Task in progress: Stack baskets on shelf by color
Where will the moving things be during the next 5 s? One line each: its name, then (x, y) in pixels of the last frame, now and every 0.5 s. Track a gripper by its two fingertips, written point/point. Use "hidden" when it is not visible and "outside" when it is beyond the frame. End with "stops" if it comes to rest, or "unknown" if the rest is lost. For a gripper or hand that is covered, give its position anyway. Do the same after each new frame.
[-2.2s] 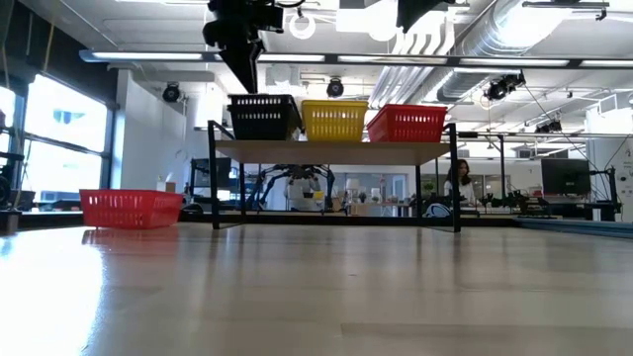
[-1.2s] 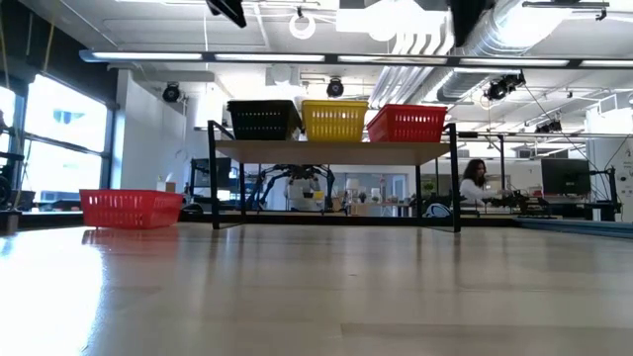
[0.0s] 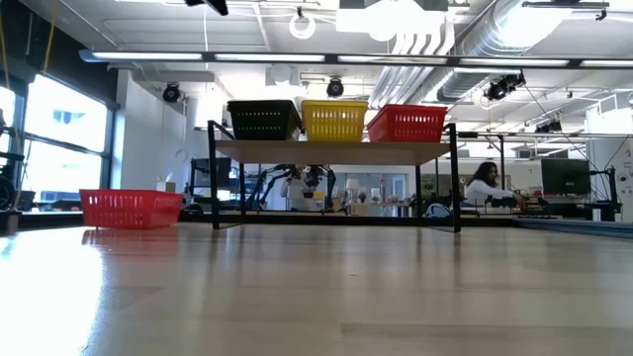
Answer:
yellow plastic basket: hidden hidden hidden hidden hidden (518, 99) (372, 23) (336, 8) (349, 29) (348, 53) (342, 71)
robot's left gripper: (224, 14)/outside (219, 4)/outside (219, 7)/outside (220, 9)/outside (222, 18)/(226, 10) stops
robot's right gripper: outside outside outside outside outside outside outside outside (368, 18)/(368, 18) (359, 47)/(359, 47) (353, 63)/(353, 63)

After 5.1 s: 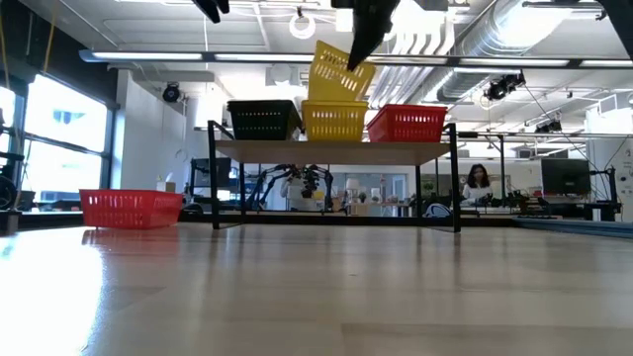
yellow plastic basket: (341, 75) (344, 94) (345, 95) (344, 110) (343, 119) stops
robot's left gripper: (216, 22)/(224, 14) (216, 22)/(224, 14) (216, 22)/(224, 14) (216, 22)/(223, 14) (210, 20)/(216, 12) (181, 44)/(185, 37) (141, 85)/(140, 82) (110, 137)/(105, 140) (122, 160)/(119, 167) (123, 172)/(122, 179) (112, 190)/(110, 199)
robot's right gripper: (351, 68)/(351, 68) (354, 93)/(354, 93) (354, 94)/(354, 94) (351, 93)/(351, 93) (348, 84)/(349, 85) (355, 63)/(356, 65) (360, 65)/(361, 67) stops

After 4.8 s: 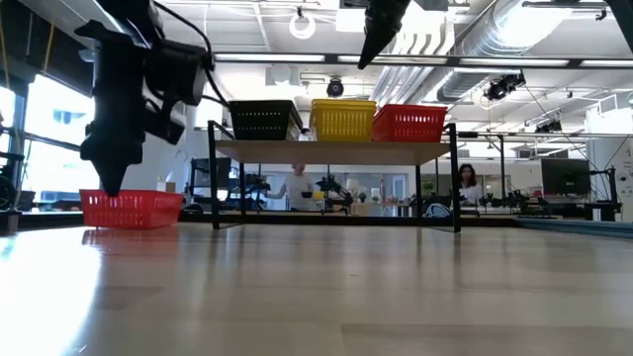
red plastic basket: (132, 209) (125, 207) (120, 203) (137, 141) (161, 61) (186, 71) (218, 64) (224, 55) (235, 48) (241, 55) (234, 57)
robot's left gripper: (115, 185)/(114, 194) (112, 196)/(111, 198) (116, 188)/(115, 188) (125, 116)/(125, 116) (132, 25)/(131, 24) (147, 36)/(147, 36) (182, 48)/(182, 48) (183, 38)/(183, 38) (193, 35)/(193, 35) (202, 36)/(202, 36) (202, 39)/(202, 39)
robot's right gripper: (362, 66)/(362, 67) (362, 66)/(362, 67) (362, 66)/(362, 67) (363, 64)/(365, 67) (351, 27)/(354, 36) outside outside outside/(319, 8) (292, 14)/(306, 26) (284, 36)/(298, 47) (284, 48)/(290, 52)

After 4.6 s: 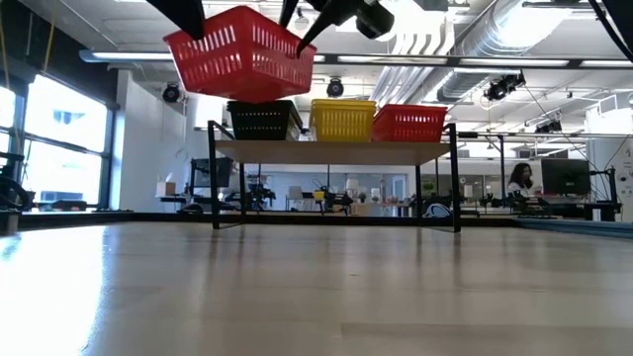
red plastic basket: (242, 56) (232, 57) (248, 69) (271, 83) (316, 107) (355, 64) (387, 55) (404, 66) (403, 75) (399, 82) (398, 80)
robot's left gripper: (202, 37)/(202, 37) (202, 39)/(202, 39) (197, 42)/(193, 44) (191, 44)/(169, 57) (193, 41)/(173, 53) (216, 36)/(211, 46) (225, 38)/(227, 47) (222, 57)/(226, 66) (220, 64)/(223, 72) stops
robot's right gripper: (281, 42)/(296, 53) (286, 49)/(290, 52) (293, 55)/(293, 55) (307, 68)/(307, 68) (343, 87)/(343, 87) (379, 46)/(379, 46) (411, 43)/(411, 43) (426, 54)/(426, 54) (425, 71)/(425, 71) (417, 78)/(417, 78) (417, 69)/(417, 69)

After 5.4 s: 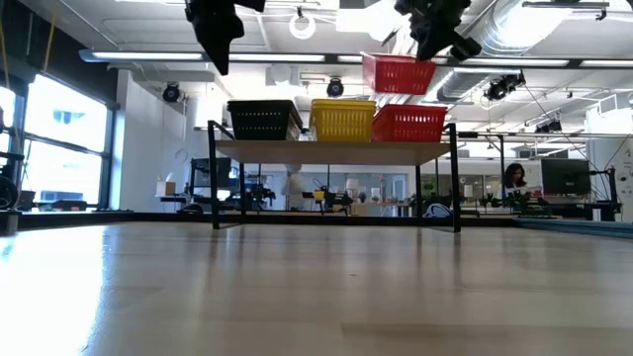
red plastic basket: (398, 74) (400, 90) (397, 91) (398, 91) (399, 91) (400, 103) (403, 120) stops
robot's left gripper: (220, 65)/(223, 73) (220, 66)/(223, 73) (220, 66)/(223, 74) (220, 67)/(222, 74) (220, 67)/(222, 74) (221, 67)/(222, 74) (221, 67)/(221, 74) (217, 54)/(218, 61) (196, 39)/(198, 35) (190, 40)/(192, 35) (190, 40)/(192, 35)
robot's right gripper: (417, 64)/(417, 64) (421, 81)/(421, 81) (416, 81)/(416, 81) (420, 82)/(420, 82) (417, 81)/(417, 81) (417, 80)/(417, 81) (412, 78)/(422, 83) (414, 48)/(423, 54) (376, 19)/(385, 28) (328, 55)/(337, 62) (313, 91)/(323, 97)

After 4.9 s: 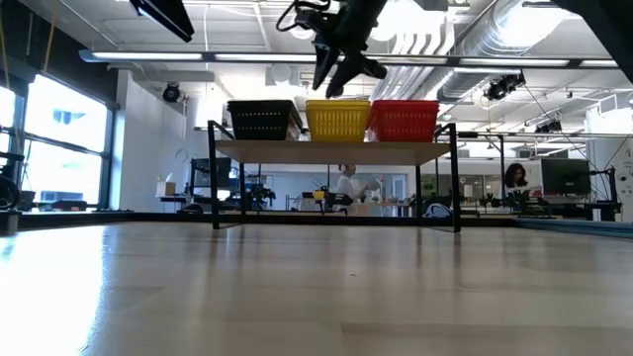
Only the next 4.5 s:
robot's left gripper: (190, 40)/(192, 35) (190, 40)/(192, 35) (190, 40)/(191, 35) (190, 40)/(191, 36) (184, 34)/(185, 29) (170, 36)/(171, 26) (162, 60)/(156, 43) (163, 85)/(154, 67) (167, 95)/(158, 79) (168, 96)/(160, 81)
robot's right gripper: (317, 88)/(326, 95) (310, 97)/(320, 103) (315, 116)/(321, 119) (307, 117)/(314, 121) (320, 108)/(327, 111) (325, 54)/(331, 58) (341, 49)/(347, 52) (352, 28)/(358, 32) outside outside

